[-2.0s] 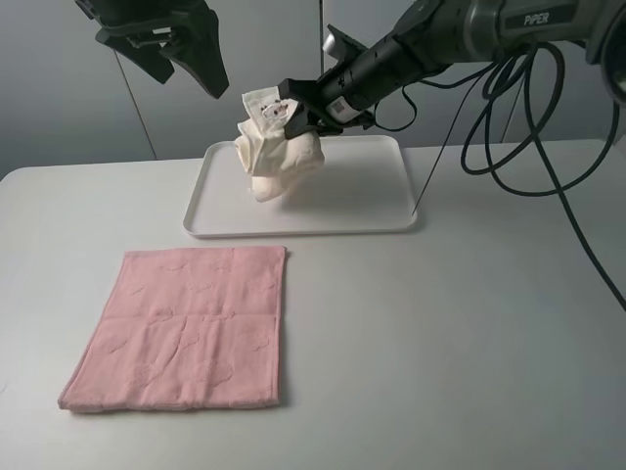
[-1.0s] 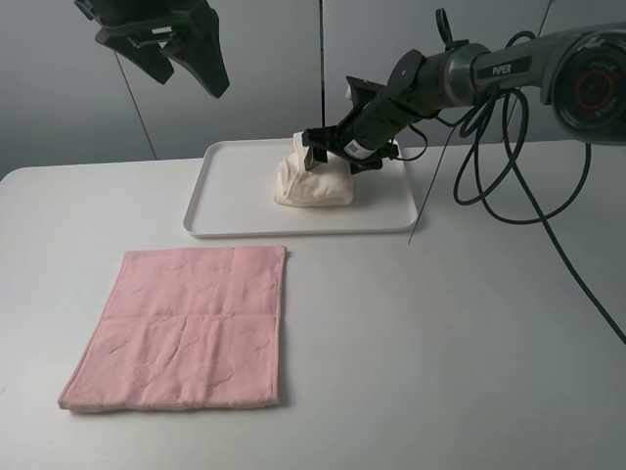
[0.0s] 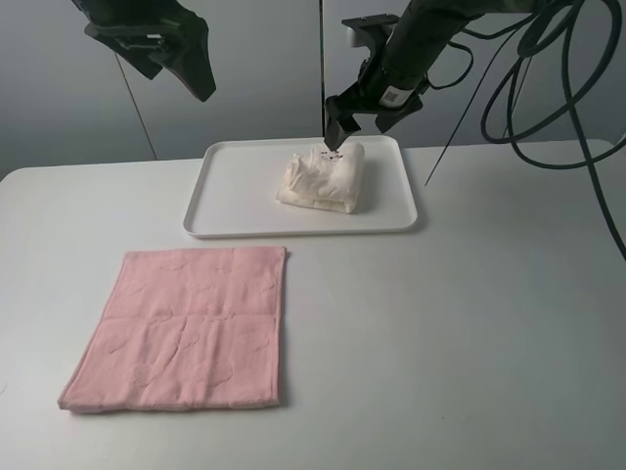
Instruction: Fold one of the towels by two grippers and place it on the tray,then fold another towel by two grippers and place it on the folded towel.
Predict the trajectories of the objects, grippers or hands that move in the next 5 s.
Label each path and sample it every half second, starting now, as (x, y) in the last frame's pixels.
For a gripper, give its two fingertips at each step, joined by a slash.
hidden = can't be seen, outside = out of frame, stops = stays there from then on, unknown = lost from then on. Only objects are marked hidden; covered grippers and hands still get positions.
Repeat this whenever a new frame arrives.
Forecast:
left gripper: (154, 78)/(205, 100) (83, 154)/(132, 182) (11, 247)/(54, 265) (0, 334)/(22, 343) (0, 374)/(51, 371) (0, 412)/(54, 408) (0, 443)/(55, 434) (1, 462)/(59, 457) (5, 461)/(61, 456) stops
right gripper: (332, 149)/(382, 131) (344, 150)/(395, 128) (299, 230)/(333, 211) (256, 329)/(285, 317) (264, 366)/(288, 352) (277, 390)/(293, 373) (265, 411)/(276, 392) (248, 431)/(257, 407) (247, 431)/(257, 407) (253, 439)/(260, 412) (256, 446)/(263, 418)

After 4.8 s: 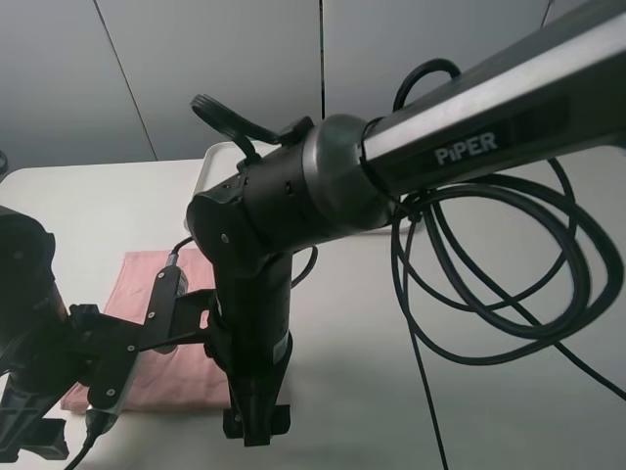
pink towel: (186, 330) (186, 330) (186, 331) (188, 334) (190, 336) (192, 335) (194, 334) (202, 319) (212, 296) (216, 284) (210, 275)
left gripper: (8, 460)/(63, 455) (8, 460)/(63, 455) (8, 460)/(63, 455) (8, 460)/(63, 455) (16, 456)/(68, 447) (35, 446)/(81, 424) (55, 436)/(94, 402) (72, 406)/(104, 366) (89, 364)/(113, 322) (112, 330)/(124, 291) (113, 296)/(119, 260)
right gripper: (256, 445)/(263, 416) (256, 450)/(263, 421) (255, 452)/(262, 423) (254, 452)/(260, 424) (252, 448)/(259, 422) (249, 440)/(257, 413) (246, 431)/(256, 405) (243, 401)/(260, 372) (242, 357)/(266, 324) (242, 319)/(267, 293) (234, 296)/(260, 272)

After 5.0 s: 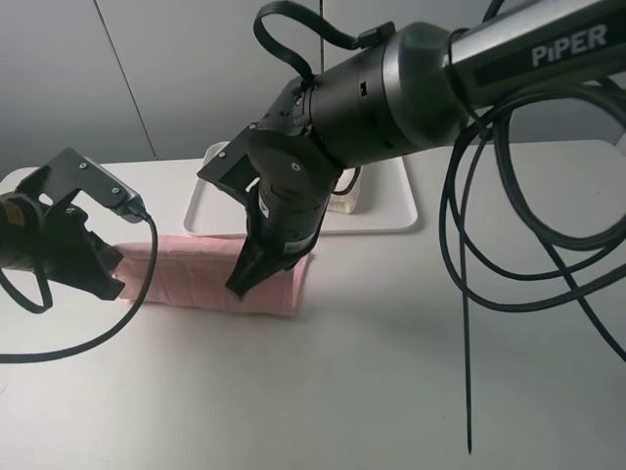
pink towel: (210, 275) (220, 273) (226, 271) stops
left gripper: (113, 296)/(119, 260) (127, 281)/(134, 251) (127, 269)/(146, 245) (93, 255)/(138, 244) (81, 264)/(135, 262) (87, 275)/(140, 273) (91, 272)/(141, 272) (94, 270)/(142, 271) (96, 271)/(141, 273) (97, 272)/(140, 275) (93, 265)/(146, 271)
right gripper: (234, 296)/(260, 272) (240, 276)/(277, 264) (259, 266)/(323, 238) (289, 272)/(364, 238) (303, 276)/(368, 254) (303, 280)/(368, 256) (301, 283)/(367, 259) (300, 285)/(365, 261) (299, 289)/(364, 264) stops

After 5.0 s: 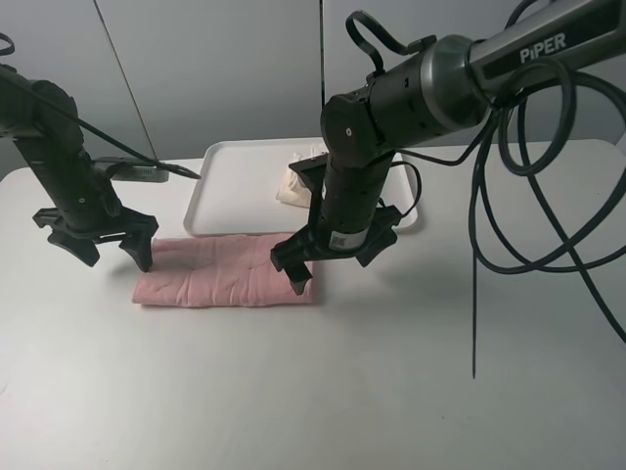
left gripper: (93, 264)/(147, 270) (99, 249)/(151, 255) (107, 264)/(158, 269) stops
right gripper: (299, 294)/(363, 265) (299, 294)/(363, 265) (298, 292)/(362, 264) (279, 270)/(346, 247) (263, 257)/(332, 238) (264, 274)/(330, 258) (267, 274)/(331, 260) (273, 278)/(336, 263) (276, 280)/(323, 269) (279, 279)/(303, 271) (276, 276)/(290, 268)

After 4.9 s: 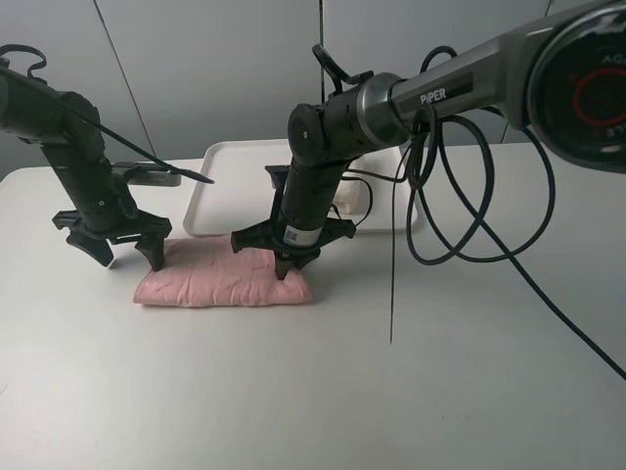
pink towel: (223, 272) (215, 269) (205, 266) (193, 267) (185, 270) (183, 272) (178, 272) (172, 270) (166, 269) stops
left gripper: (108, 265)/(158, 270) (108, 265)/(158, 270) (108, 265)/(158, 270) (108, 265)/(158, 270) (108, 265)/(158, 270) (106, 265)/(157, 271) (92, 247)/(146, 253) (69, 214)/(128, 221) (47, 181)/(110, 189) (44, 185)/(106, 193) (43, 185)/(106, 194)
right gripper: (281, 279)/(294, 271) (260, 264)/(276, 256) (238, 250)/(256, 243) (215, 248)/(234, 244) (191, 250)/(210, 248) (184, 254)/(203, 253) (170, 256)/(194, 257) (145, 254)/(178, 260) (120, 253)/(162, 263) (157, 246)/(203, 258) (179, 249)/(228, 263)

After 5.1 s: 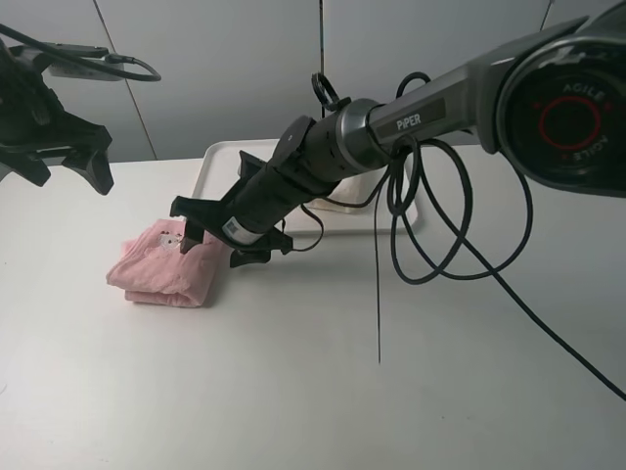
pink towel: (166, 266) (166, 267) (165, 267) (153, 274) (143, 247) (196, 165) (270, 135) (301, 156) (310, 163) stops
left gripper: (43, 185)/(106, 194) (44, 185)/(106, 193) (44, 184)/(107, 193) (43, 186)/(105, 195) (27, 168)/(94, 176) (2, 128)/(74, 138) (0, 128)/(70, 139) (0, 131)/(68, 143) (0, 134)/(66, 146) (0, 138)/(61, 150) (0, 186)/(31, 200)
right gripper: (183, 252)/(232, 265) (179, 258)/(224, 270) (175, 263)/(216, 275) (178, 273)/(196, 276) (165, 242)/(183, 243) (209, 153)/(228, 155) (285, 123)/(303, 128) (319, 149)/(335, 151) (318, 156)/(361, 167) (354, 67)/(417, 67) (471, 66)/(561, 45)

